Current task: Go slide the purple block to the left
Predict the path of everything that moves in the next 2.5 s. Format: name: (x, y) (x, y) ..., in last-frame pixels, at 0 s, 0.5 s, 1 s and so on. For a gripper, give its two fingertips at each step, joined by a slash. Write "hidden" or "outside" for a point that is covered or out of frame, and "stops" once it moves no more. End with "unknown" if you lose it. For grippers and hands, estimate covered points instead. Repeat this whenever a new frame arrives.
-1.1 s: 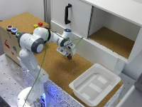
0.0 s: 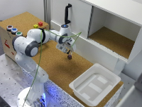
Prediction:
purple block: (69, 57) (69, 57) (69, 57) (69, 57) (69, 57) (66, 55)
gripper: (72, 51)/(66, 48) (79, 57)/(72, 54) (79, 57)/(74, 54) (75, 56)/(74, 55) (72, 55)/(72, 55) (69, 53)/(69, 53)

